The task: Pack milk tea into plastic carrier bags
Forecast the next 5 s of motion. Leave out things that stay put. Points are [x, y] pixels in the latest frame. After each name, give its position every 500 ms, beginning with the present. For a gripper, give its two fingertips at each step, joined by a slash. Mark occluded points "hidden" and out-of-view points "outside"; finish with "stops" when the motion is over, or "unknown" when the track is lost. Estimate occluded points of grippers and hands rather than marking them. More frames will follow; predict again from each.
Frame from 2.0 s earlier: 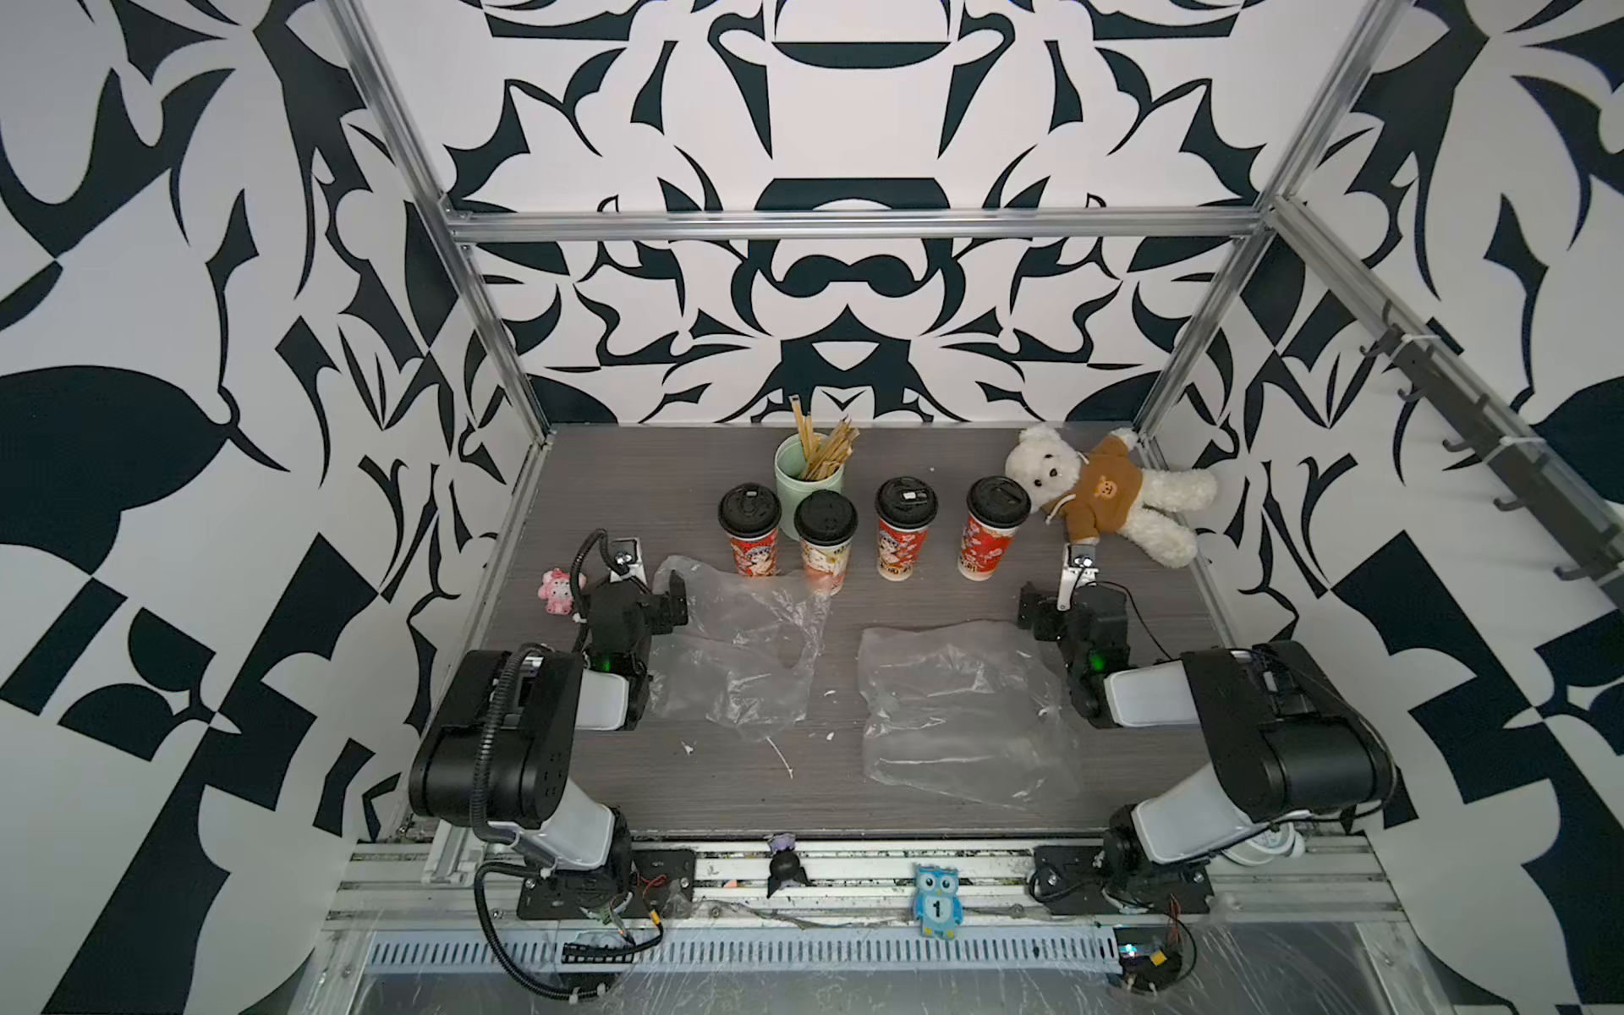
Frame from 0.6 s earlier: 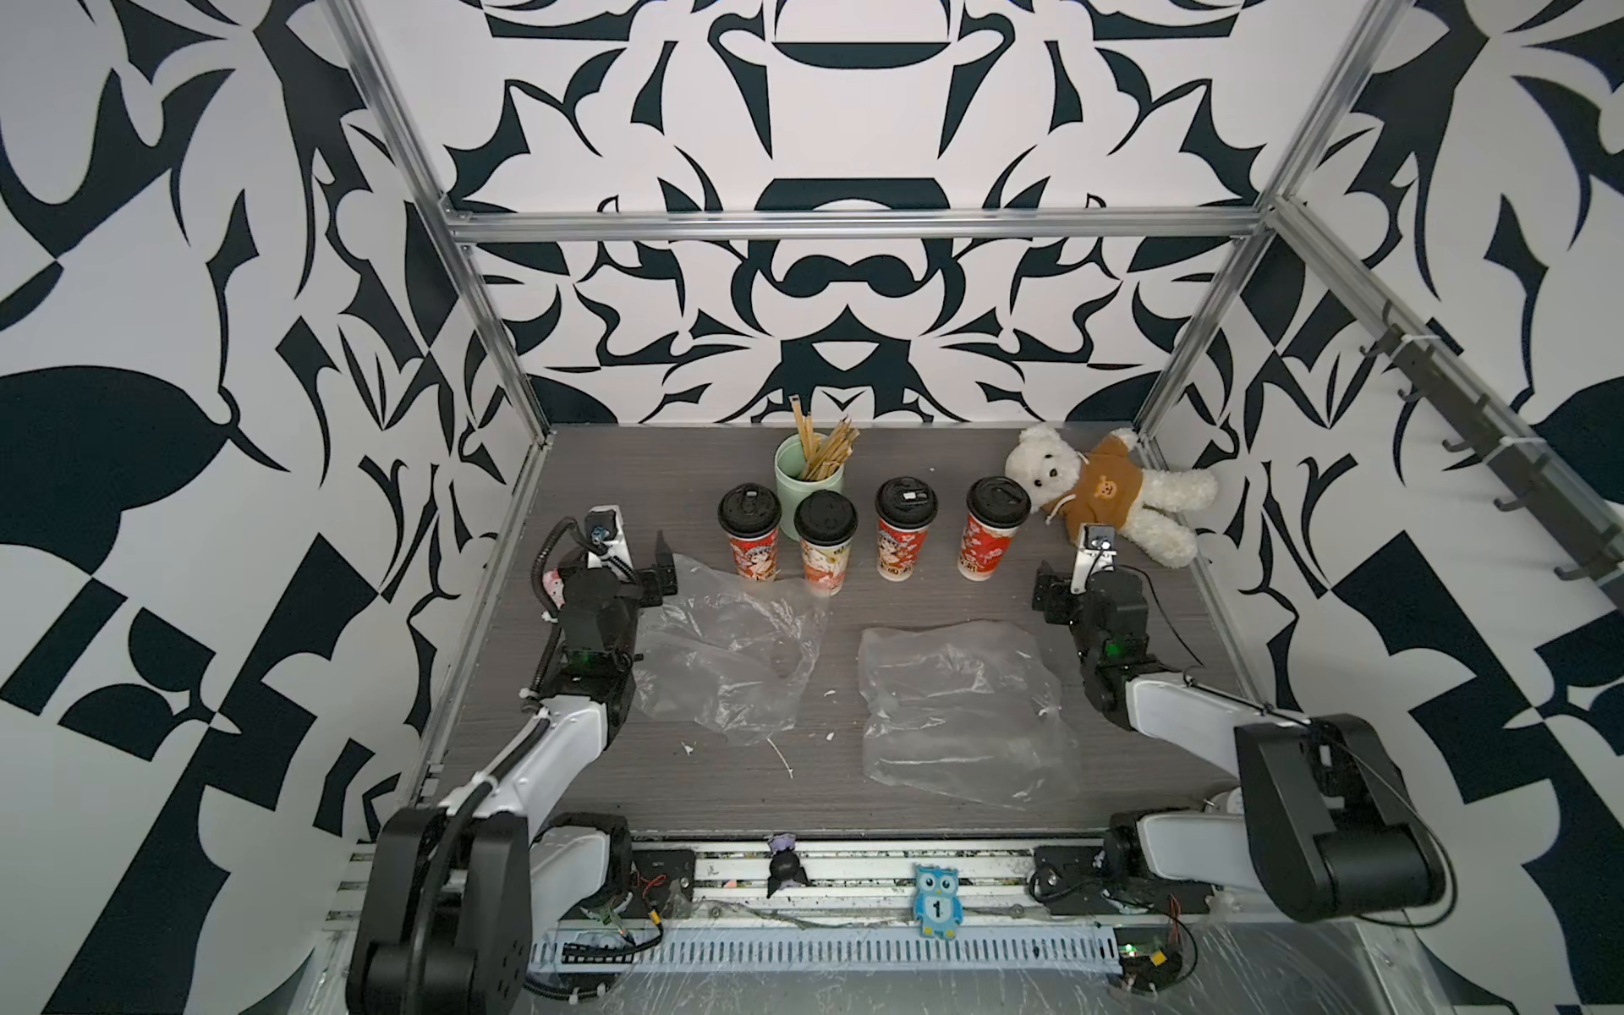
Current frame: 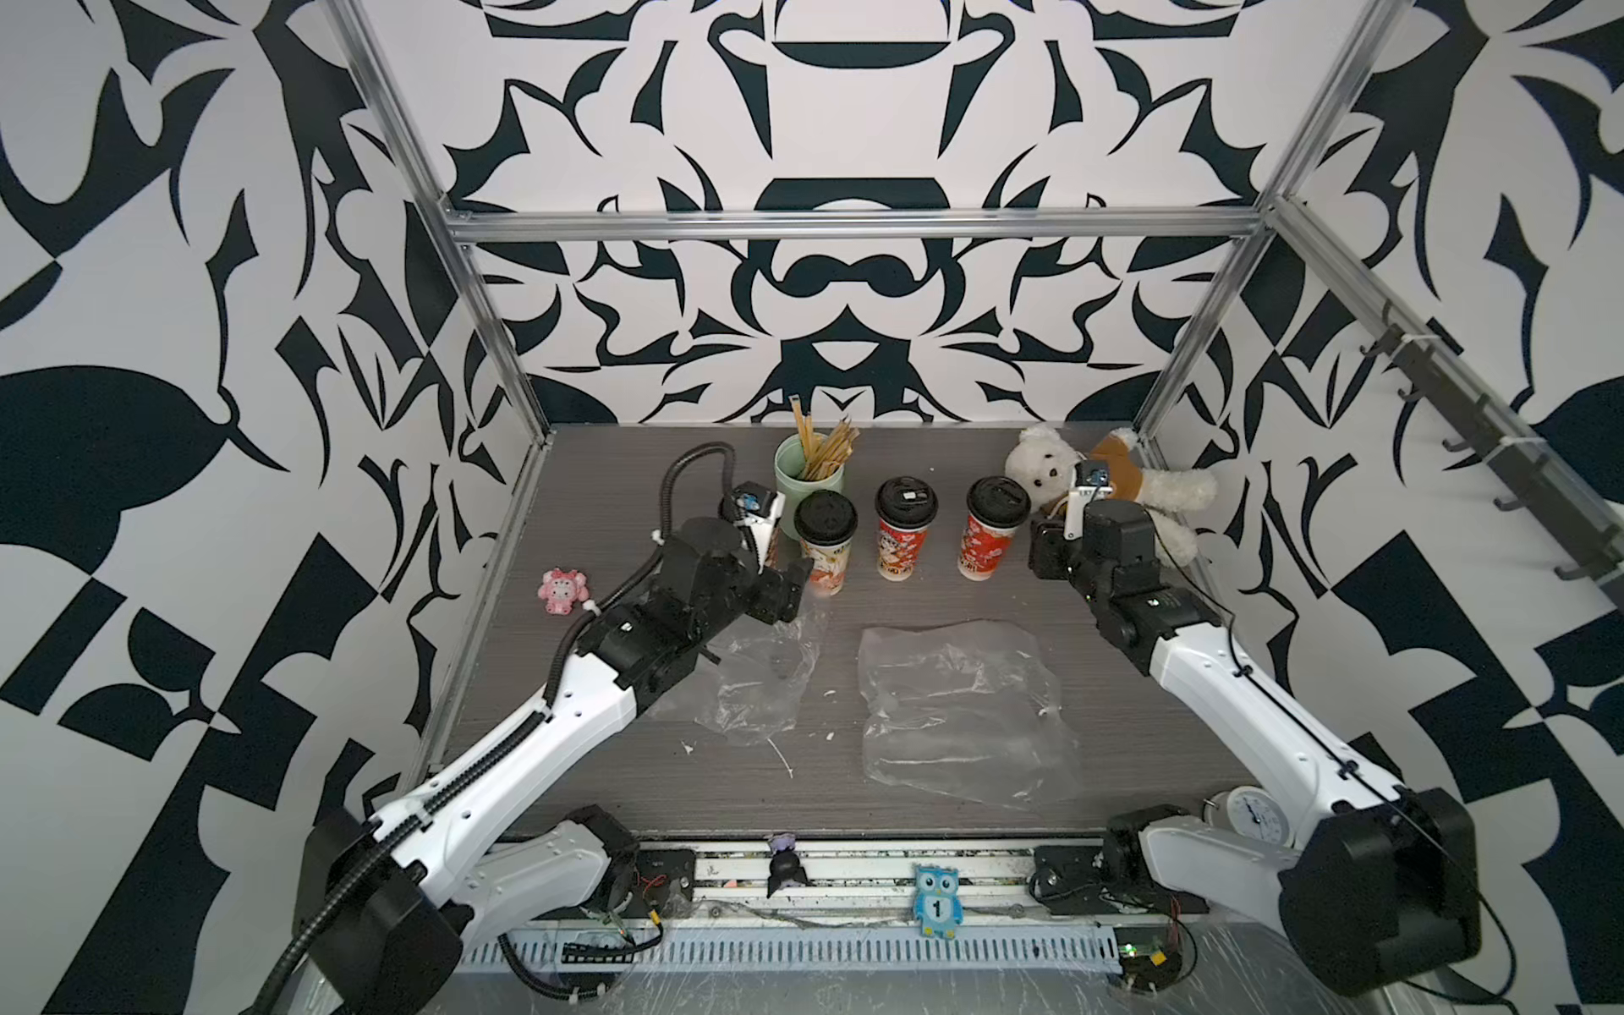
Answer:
clear plastic carrier bag: [726, 645] [726, 645] [726, 645] [726, 645] [726, 645] [732, 651] [736, 658] [738, 663] [752, 666] [765, 667] [773, 667]
robot's left gripper: [762, 544]/[814, 567] [800, 646]/[843, 666] [798, 656]/[838, 670] [792, 668]/[825, 678] [803, 673]/[814, 676] [815, 668]/[816, 668] [828, 649]/[829, 649] [834, 653]/[835, 653] [835, 628]/[835, 629] [840, 622]/[841, 622] [845, 617]/[846, 617]
robot's right gripper: [1035, 525]/[1078, 527] [1034, 532]/[1074, 536] [1033, 533]/[1072, 537] [1032, 536]/[1069, 541] [1031, 537]/[1068, 543] [1028, 540]/[1063, 545] [1013, 531]/[1047, 535] [1006, 536]/[1040, 538] [960, 500]/[1005, 493] [974, 500]/[1029, 491] [974, 499]/[1028, 489]

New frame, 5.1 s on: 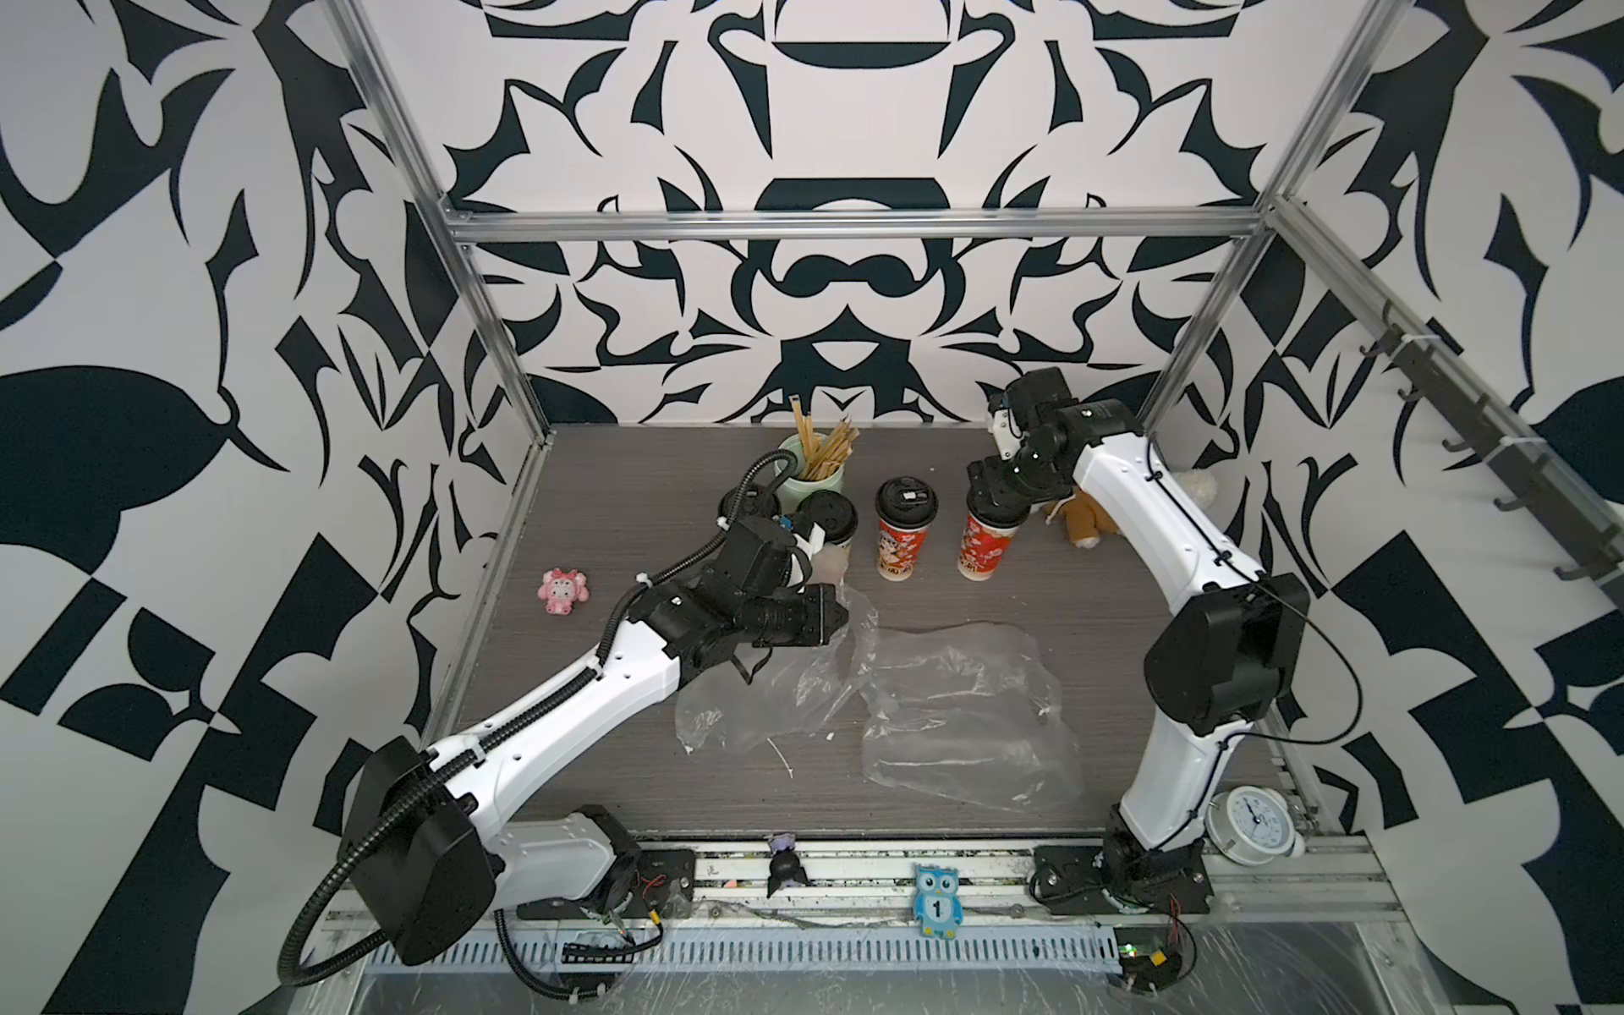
red milk tea cup with black lid: [990, 528] [990, 528] [990, 528] [995, 490] [954, 521] [911, 576] [886, 601] [878, 624] [865, 645] [854, 662] [845, 663]
clear plastic carrier bag: [774, 667] [774, 667] [776, 665] [789, 657] [802, 656] [807, 657] [797, 655] [806, 655] [828, 646] stops
robot's left gripper: [845, 616]/[846, 616] [844, 618]/[845, 618] [847, 613]/[848, 613] [858, 599]/[859, 599] [861, 582]/[861, 582] [862, 571]/[862, 571] [864, 558]/[864, 558] [864, 563]/[864, 562] [884, 563]/[884, 563] [894, 555]/[894, 555] [881, 559]/[881, 559]
robot's right gripper: [974, 500]/[1027, 491] [978, 501]/[1020, 493] [979, 500]/[1021, 493] [997, 467]/[1044, 461] [979, 502]/[1019, 499] [929, 556]/[963, 558] [913, 573]/[943, 578] [917, 590]/[945, 596] [905, 608]/[931, 616] [883, 627]/[914, 631] [867, 637]/[901, 636]

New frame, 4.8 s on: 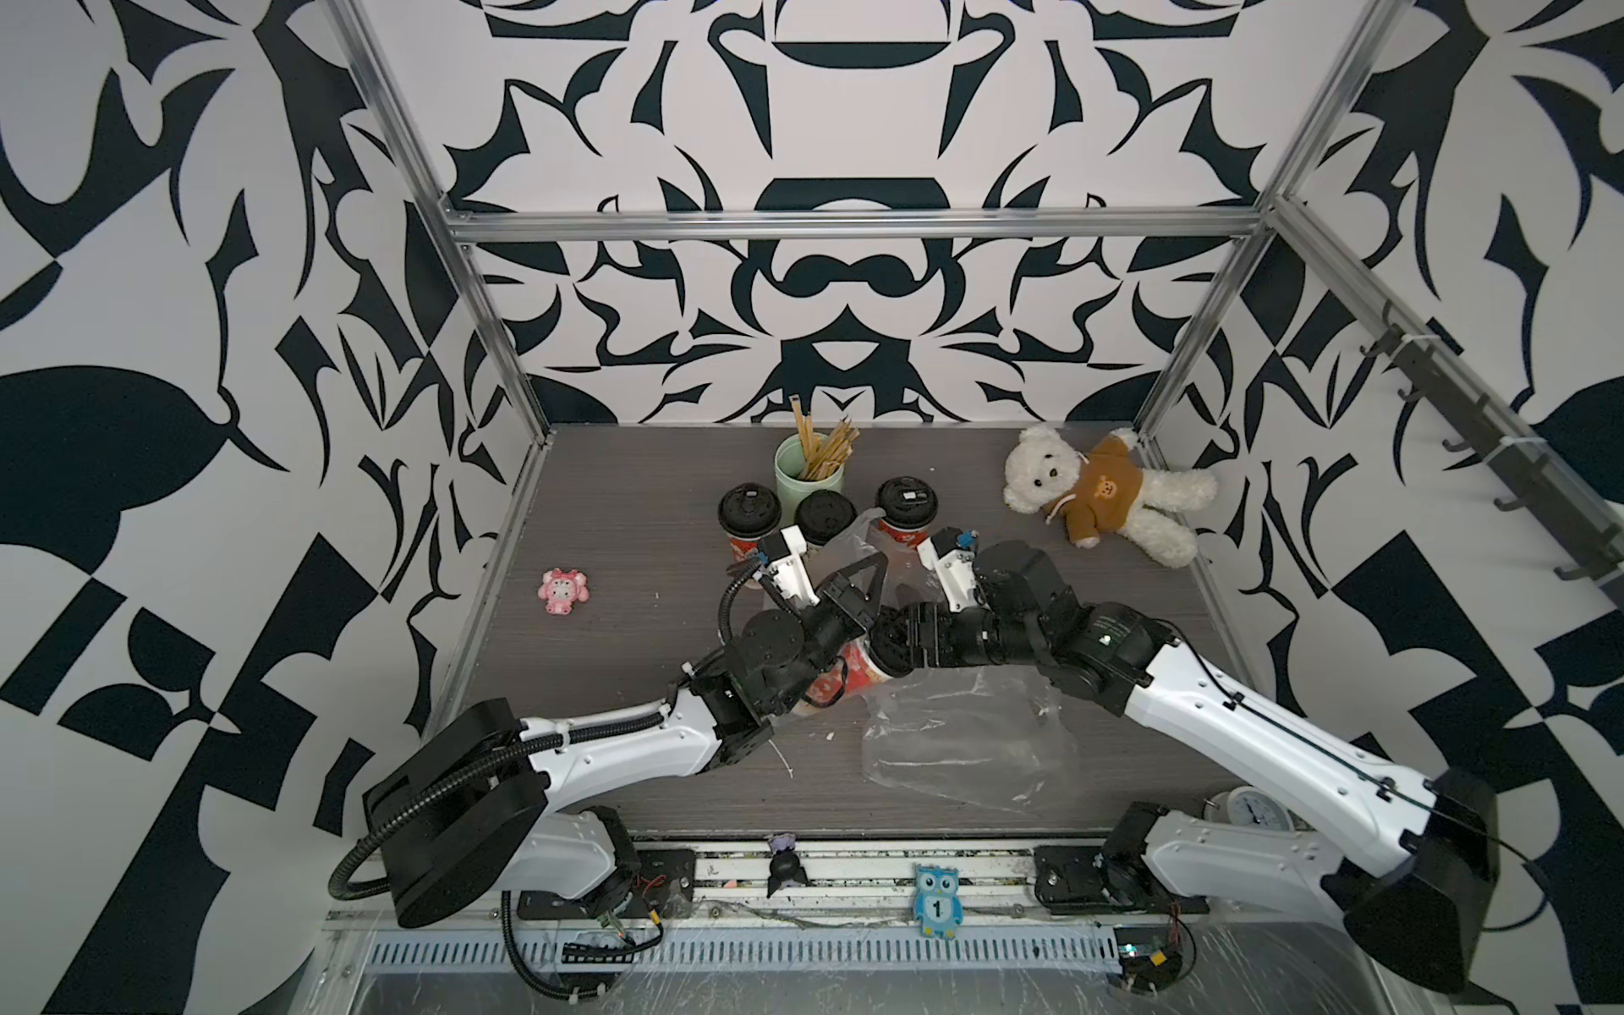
red milk tea cup with black lid: [848, 665] [840, 660] [836, 665] [824, 693] [814, 714] [809, 718] stops
clear plastic carrier bag: [835, 647] [830, 645] [826, 646] [817, 661] [807, 673] stops
robot's left gripper: [886, 559]/[887, 559] [881, 555]/[881, 555] [892, 553]/[892, 552] [855, 572]/[855, 571] [819, 586]/[819, 586] [806, 603]/[807, 603] [795, 615]/[796, 615] [787, 621]/[787, 621] stops
robot's right gripper: [873, 636]/[907, 636] [866, 632]/[899, 633] [848, 639]/[882, 639] [831, 664]/[869, 656] [814, 677]/[854, 660] [807, 689]/[846, 666] [799, 701]/[848, 668] [793, 691]/[843, 656] [842, 585]/[892, 558] [892, 495]/[943, 478] [887, 483]/[935, 467]

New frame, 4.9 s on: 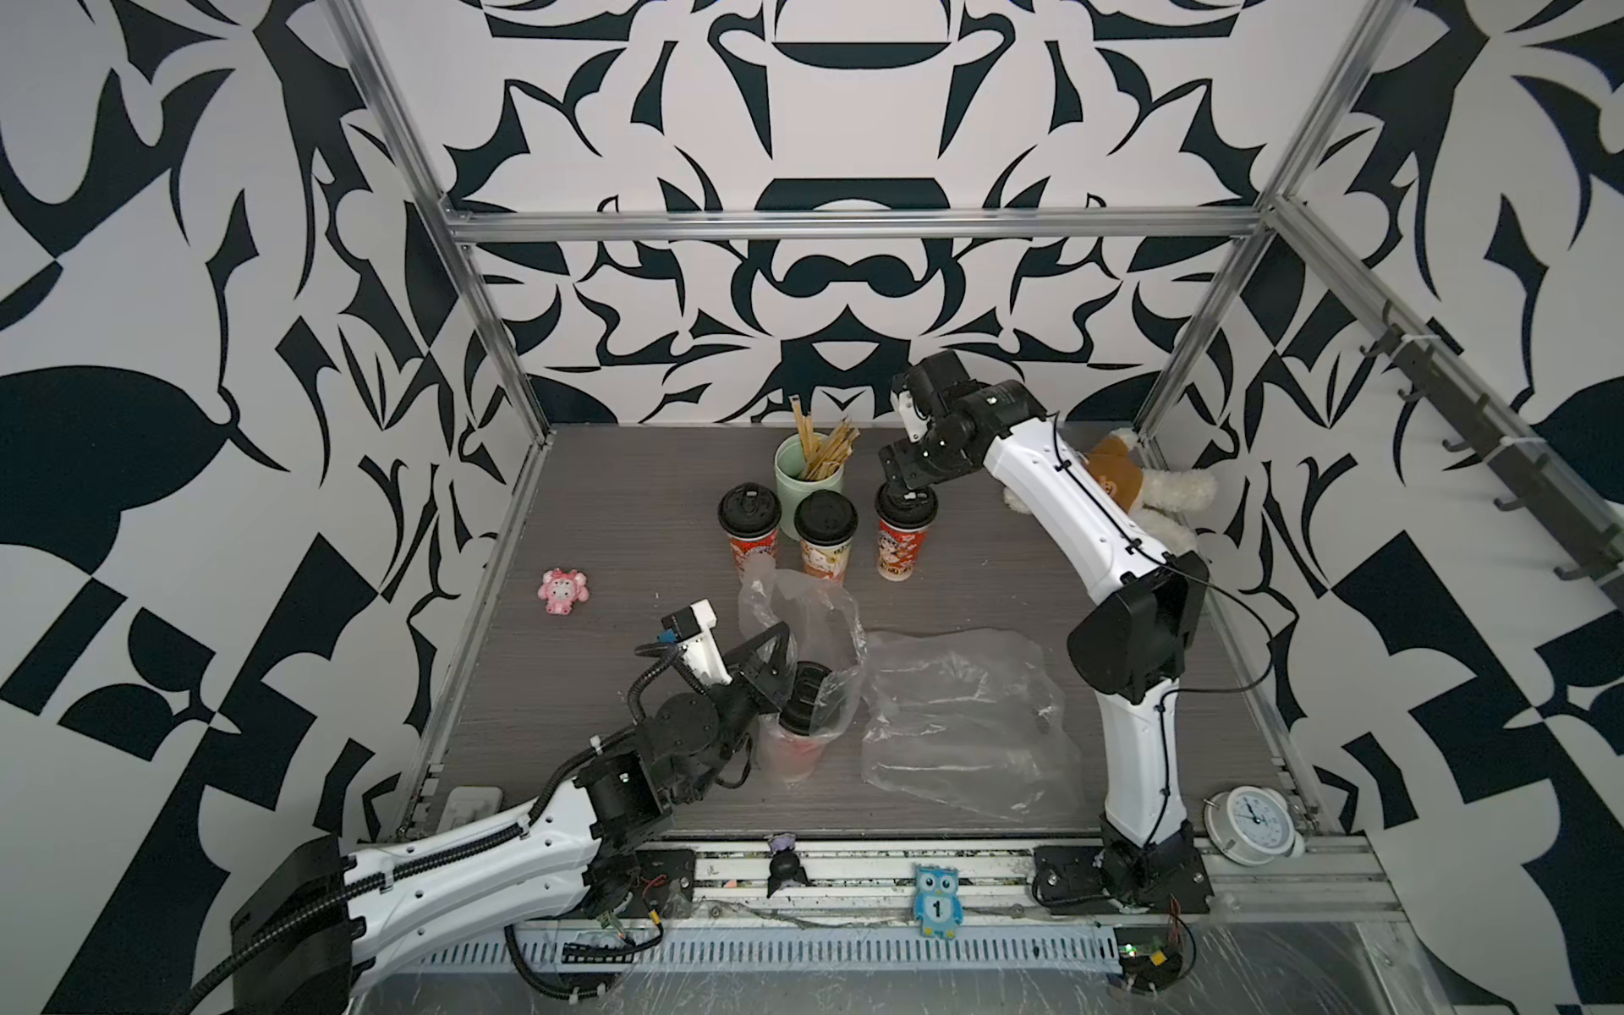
red milk tea cup with black lid: [903, 528] [903, 528] [903, 528] [903, 528] [903, 528] [903, 528] [903, 522] [879, 498] [863, 502] [834, 535] [810, 560]
robot's right gripper: [888, 480]/[937, 464] [885, 490]/[932, 476] [882, 498]/[929, 482] [884, 500]/[927, 485] [883, 501]/[928, 486] [886, 506]/[922, 492] [887, 504]/[924, 489] [866, 476]/[907, 453] [878, 496]/[921, 466] [838, 535]/[875, 499] [826, 556]/[861, 519]

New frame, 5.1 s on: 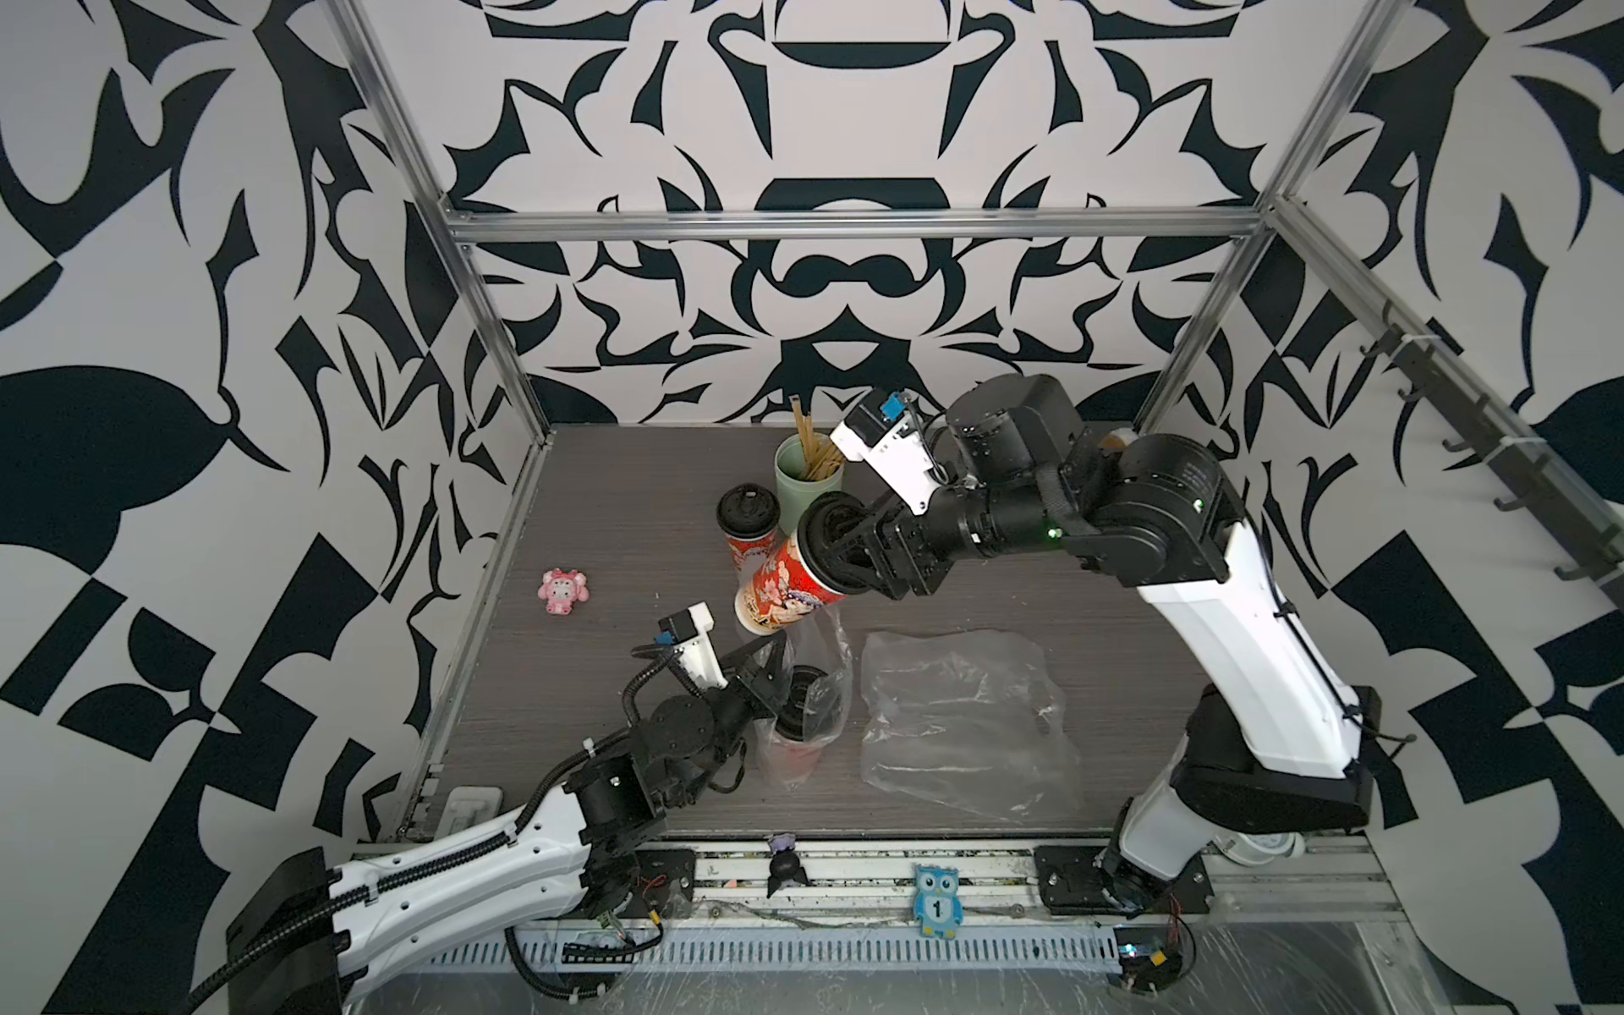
red milk tea cup with black lid: [802, 721] [802, 721] [802, 721] [802, 721] [802, 721] [802, 721] [802, 721] [802, 721] [802, 721] [814, 716] [832, 709]
red milk tea cup with black lid: [804, 566] [813, 564] [806, 568] [790, 574] [782, 561] [783, 570] [783, 585] [782, 602] [789, 611] [793, 621] [794, 631]
robot's right gripper: [826, 559]/[859, 522] [822, 572]/[857, 537] [808, 563]/[845, 530] [776, 572]/[811, 541] [783, 549]/[818, 518] [785, 554]/[820, 528] [774, 574]/[809, 549] [765, 594]/[800, 566] [768, 602]/[801, 571] [771, 611]/[803, 578] [772, 622]/[803, 589]

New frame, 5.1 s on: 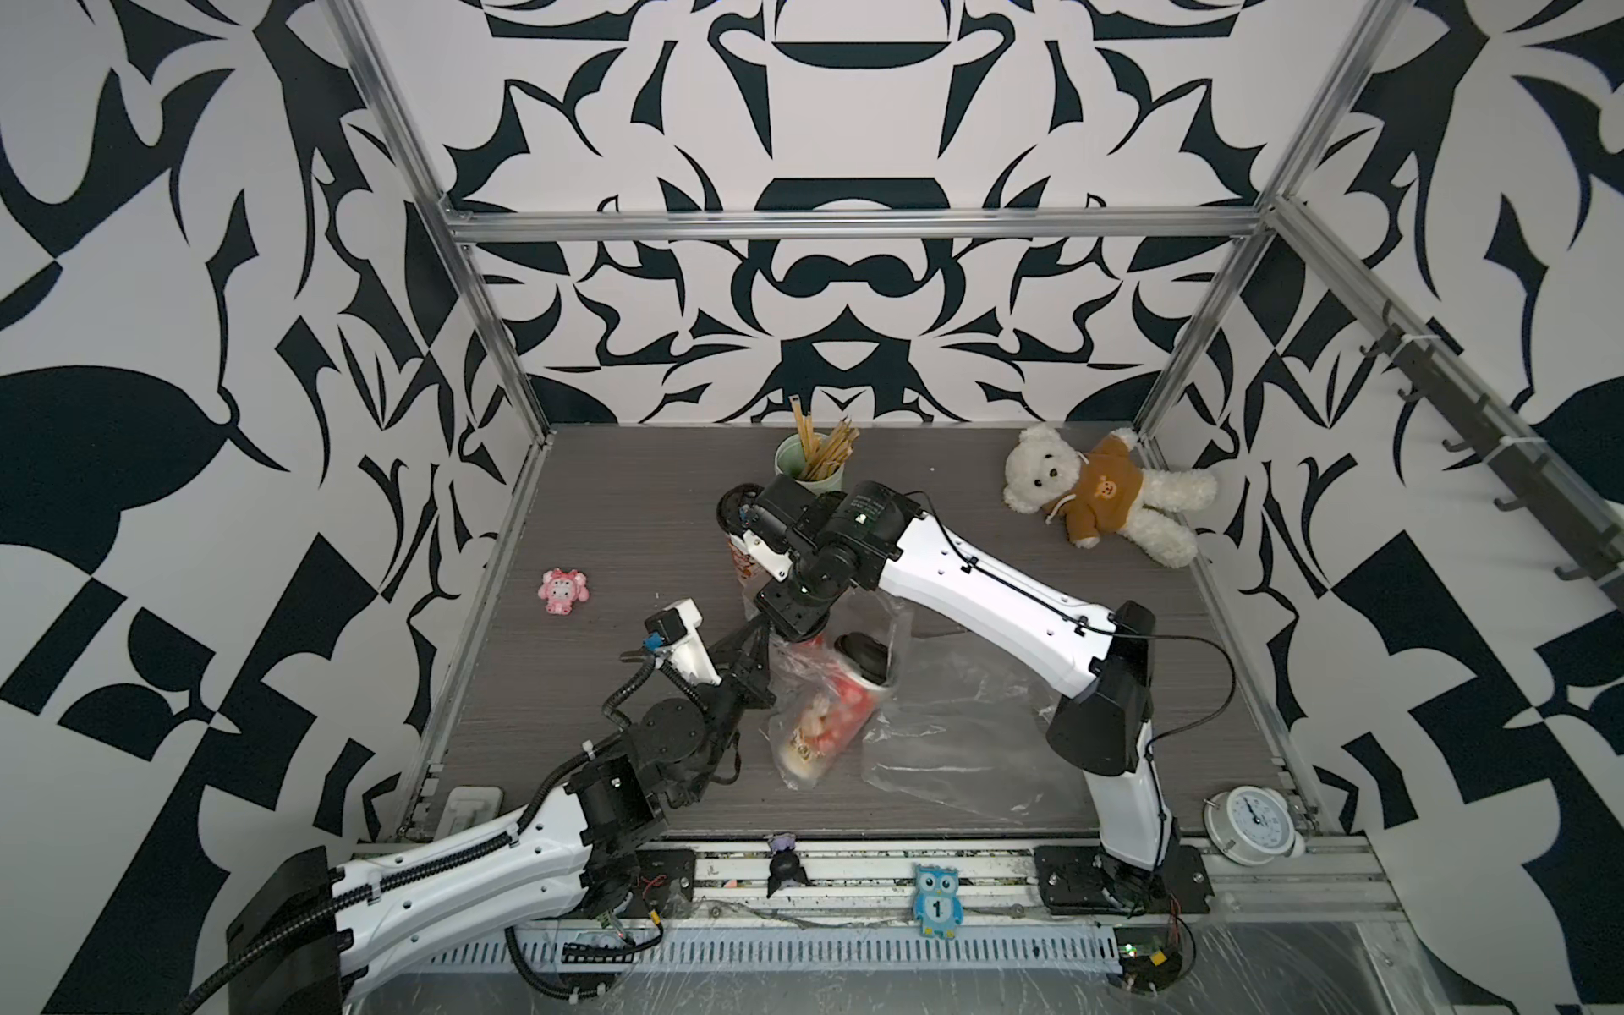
red milk tea cup with black lid: [835, 708] [829, 708] [827, 708] [822, 708] [822, 708] [824, 705] [826, 702] [812, 688] [804, 680] [794, 678] [820, 672]
red milk tea cup with black lid: [794, 632] [794, 634] [794, 635] [789, 637] [789, 637] [791, 634] [793, 629] [792, 599] [782, 601] [774, 612] [815, 609]
clear plastic carrier bag: [822, 683] [820, 685] [819, 685] [815, 682] [815, 680] [815, 678] [816, 674] [804, 650] [784, 634] [776, 629] [797, 627]
clear plastic carrier bag: [967, 721] [972, 731] [972, 731] [972, 731] [972, 731] [968, 740] [964, 752] [962, 759] [962, 759] [959, 759] [974, 759]
robot's left gripper: [766, 617]/[767, 617] [763, 618]/[764, 618] [763, 618]/[764, 618] [767, 616]/[768, 616] [768, 616]/[769, 616] [769, 617]/[769, 617] [767, 617]/[768, 617] [756, 593]/[756, 593] [721, 582]/[722, 582] [717, 576]/[718, 576] [739, 579]/[740, 579]
robot's right gripper: [773, 623]/[804, 590] [773, 630]/[805, 599] [777, 635]/[822, 591] [787, 628]/[838, 578] [887, 581]/[932, 573] [863, 576]/[901, 579] [877, 589]/[879, 589] [861, 553]/[862, 553] [839, 563]/[840, 563] [849, 569]/[850, 568] [855, 584]/[855, 583]

